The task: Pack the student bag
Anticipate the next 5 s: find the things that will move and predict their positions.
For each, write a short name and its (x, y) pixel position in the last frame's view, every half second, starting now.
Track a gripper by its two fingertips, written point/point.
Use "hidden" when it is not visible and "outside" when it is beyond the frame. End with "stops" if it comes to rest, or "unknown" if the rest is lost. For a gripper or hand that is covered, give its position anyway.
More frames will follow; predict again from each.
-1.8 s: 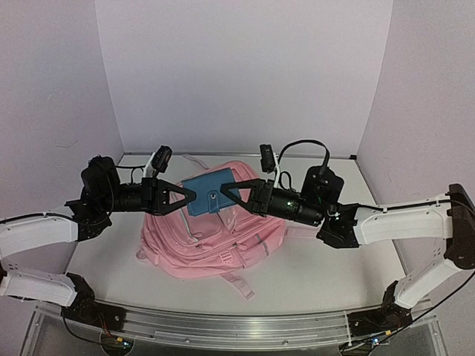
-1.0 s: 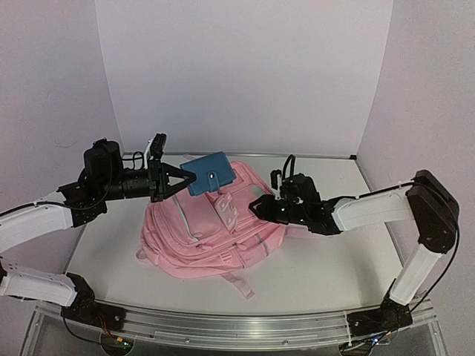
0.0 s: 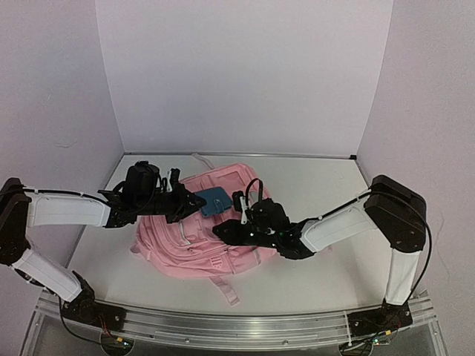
blue wallet: (212, 202) (203, 213) (201, 217) (202, 217) (200, 216) (194, 214) (196, 216) (197, 217) (203, 217) (211, 217) (216, 214)
left gripper: (206, 200)/(206, 204) (196, 214)/(196, 217) (193, 218)/(193, 221) (194, 218)/(194, 221) (193, 217)/(193, 220) (187, 214)/(187, 217) (188, 217)/(188, 220) (189, 218)/(189, 221) (195, 218)/(195, 221) (203, 218)/(203, 220) (208, 215)/(208, 218)
right gripper: (212, 228)/(213, 231) (224, 223)/(225, 226) (223, 217)/(224, 221) (213, 223)/(215, 227) (212, 222)/(214, 228) (220, 214)/(222, 222) (215, 224)/(217, 228) (196, 236)/(198, 240) (204, 233)/(206, 237) (224, 225)/(225, 229) (237, 219)/(238, 224)

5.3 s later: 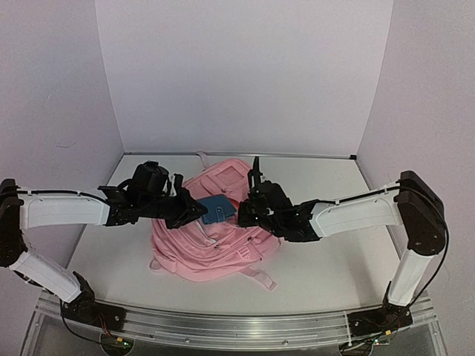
blue wallet: (216, 209) (218, 205) (219, 207) (222, 213) (230, 212) (238, 213) (237, 214) (237, 214) hidden hidden hidden
left gripper: (208, 209)/(208, 212) (210, 206)/(210, 209) (211, 208)/(211, 211) (216, 213)/(216, 216) (226, 210)/(225, 214) (235, 206)/(233, 212) (233, 206)/(231, 211) (227, 210)/(227, 214) (231, 211)/(231, 215) (238, 212)/(237, 217) (231, 207)/(230, 212)

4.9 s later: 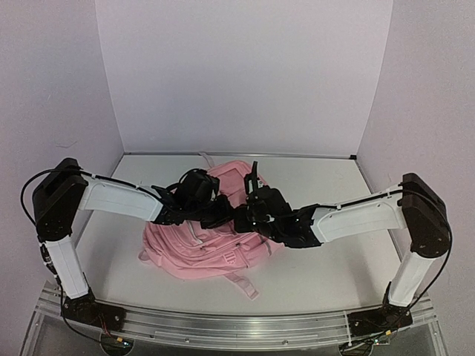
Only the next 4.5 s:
left gripper: (237, 211)/(236, 216) (205, 191)/(205, 195) (211, 204)/(210, 210) (223, 217)/(219, 224) (235, 212)/(230, 218) (238, 210)/(234, 216) (239, 205)/(231, 212) (235, 198)/(224, 207) (171, 173)/(171, 184) (106, 147)/(118, 161)
right gripper: (234, 224)/(235, 230) (229, 201)/(229, 205) (238, 200)/(238, 204) (249, 198)/(250, 202) (251, 193)/(252, 197) (238, 202)/(239, 206) (238, 205)/(239, 209) (241, 206)/(243, 211) (287, 180)/(289, 192) (332, 155)/(335, 174)

